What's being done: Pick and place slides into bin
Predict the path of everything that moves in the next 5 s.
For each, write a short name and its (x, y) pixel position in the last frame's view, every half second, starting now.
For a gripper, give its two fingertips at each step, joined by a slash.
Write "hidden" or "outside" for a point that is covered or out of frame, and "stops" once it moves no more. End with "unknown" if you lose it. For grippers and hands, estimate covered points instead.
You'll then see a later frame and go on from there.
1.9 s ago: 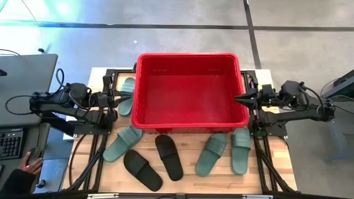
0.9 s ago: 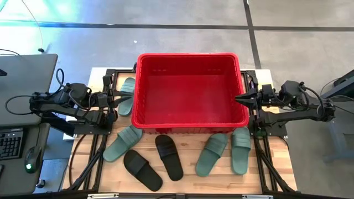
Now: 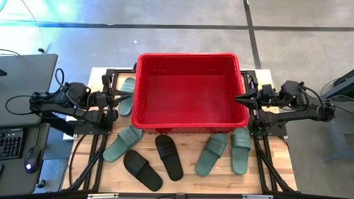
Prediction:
robot's left gripper: (133, 95)/(133, 96) (133, 95)/(133, 96) (140, 102)/(140, 103) (121, 92)/(121, 93) (129, 102)/(129, 103) (139, 109)/(138, 110) (144, 109)/(144, 110) (144, 116)/(144, 117) (152, 123)/(147, 129) (157, 122)/(153, 129) (159, 122)/(154, 128)
robot's right gripper: (233, 100)/(233, 98) (233, 97)/(233, 95) (234, 90)/(234, 89) (254, 88)/(253, 83) (223, 131)/(218, 126) (236, 153)/(236, 147) (247, 167)/(248, 161) (244, 166)/(244, 160) (243, 167)/(244, 161) (246, 159)/(249, 154) (247, 148)/(250, 144)

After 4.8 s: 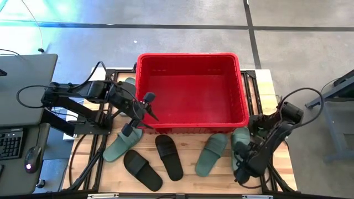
green slide sandal: (241, 150) (241, 150) (224, 181) (218, 137) (212, 92) (208, 82) (210, 89) (207, 90) (203, 91) stops
robot's left gripper: (159, 122)/(154, 128) (159, 121)/(155, 127) (165, 116)/(161, 124) stops
robot's right gripper: (248, 150)/(252, 146) (248, 147)/(248, 146) (226, 166)/(226, 166) (217, 95)/(217, 95) (219, 60)/(219, 60) (216, 75)/(216, 75) (219, 81)/(219, 81) (212, 83)/(214, 82) (208, 88)/(211, 86) (204, 83)/(208, 81) (213, 106)/(210, 101)

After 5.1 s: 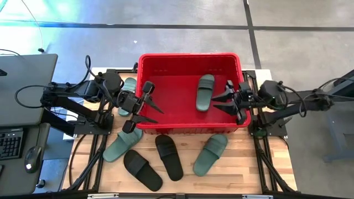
black slide sandal: (143, 170) (143, 170) (143, 170) (139, 171) (133, 173) (132, 173) (130, 171) (129, 168) (135, 177) (133, 177) (130, 176)
green slide sandal: (123, 143) (123, 143) (123, 143) (122, 142) (122, 139) (122, 139) (121, 137) (119, 134) stops
robot's left gripper: (163, 115)/(159, 123) (157, 128)/(151, 135) (131, 146)/(127, 152) (141, 166)/(140, 173) (132, 173)/(132, 179) (131, 165)/(132, 171) (132, 164)/(133, 171) (128, 163)/(128, 164) (135, 174)/(135, 174) (156, 164)/(156, 164) (158, 162)/(158, 162)
robot's right gripper: (213, 105)/(211, 100) (211, 137)/(208, 132) (200, 143)/(198, 138) (199, 142)/(197, 137) (203, 147)/(200, 142) (202, 147)/(200, 142) (202, 146)/(200, 141) stops

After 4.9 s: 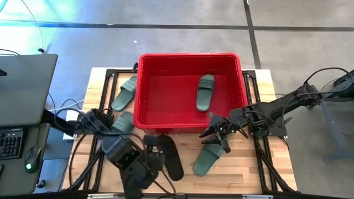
black slide sandal: (130, 176) (130, 176) (130, 176) (130, 176) (130, 176) (130, 176) (130, 176) (131, 176) (139, 176) (153, 171) (168, 164)
black slide sandal: (169, 158) (169, 158) (169, 158) (169, 158) (169, 158) (169, 158) (169, 158) (169, 158) (169, 158) (172, 157) (176, 155)
robot's left gripper: (157, 162)/(157, 162) (157, 170)/(156, 175) (148, 177)/(150, 186) (129, 188)/(133, 197) (124, 176)/(128, 183) (118, 168)/(122, 175) (114, 172)/(117, 179) (120, 179)/(123, 186) (129, 180)/(131, 186) (155, 171)/(157, 178) (170, 160)/(170, 167)
robot's right gripper: (201, 143)/(199, 138) (202, 143)/(200, 138) (204, 143)/(203, 139) (204, 143)/(203, 139) (202, 143)/(200, 138) (200, 146)/(198, 141) (190, 153)/(188, 149) (177, 154)/(176, 151) (174, 154)/(173, 151) (174, 155)/(172, 152) (189, 157)/(184, 156)

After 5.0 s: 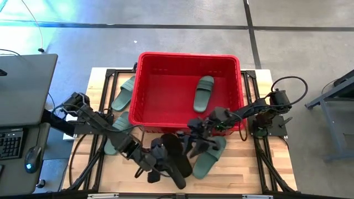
robot's left gripper: (170, 160)/(170, 167) (159, 167)/(158, 172) (159, 162)/(160, 170) (160, 168)/(162, 173) (157, 165)/(159, 170) (157, 164)/(157, 170) (154, 160)/(154, 166) stops
robot's right gripper: (189, 157)/(184, 156) (202, 158)/(195, 157) (210, 165)/(202, 165) (212, 166)/(204, 166) (210, 170)/(203, 170) (191, 176)/(188, 174) (179, 166)/(179, 162) (194, 172)/(195, 169) (197, 178)/(198, 176) (197, 177)/(198, 175) (203, 162)/(204, 160)

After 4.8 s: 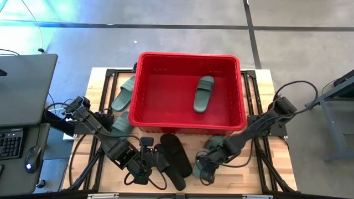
green slide sandal: (210, 157) (209, 157) (210, 157) (209, 161) (194, 138) (176, 90) (173, 77) (168, 92) (168, 93) (167, 95) (167, 97)
robot's left gripper: (155, 159)/(154, 165) (156, 158)/(155, 164) (155, 158)/(154, 164) (153, 162)/(152, 168) (147, 155)/(145, 161) (145, 140)/(144, 147) (148, 132)/(148, 139) (149, 131)/(149, 137) (149, 131)/(149, 137) (149, 132)/(150, 138) (152, 139)/(152, 146)
robot's right gripper: (203, 172)/(204, 170) (205, 163)/(206, 159) (209, 152)/(211, 146) (213, 150)/(213, 150) (183, 147)/(183, 147) (176, 73)/(176, 73) (176, 70)/(176, 70) (166, 84)/(166, 84) (169, 84)/(169, 84) (166, 90)/(166, 89) (167, 93)/(169, 87)

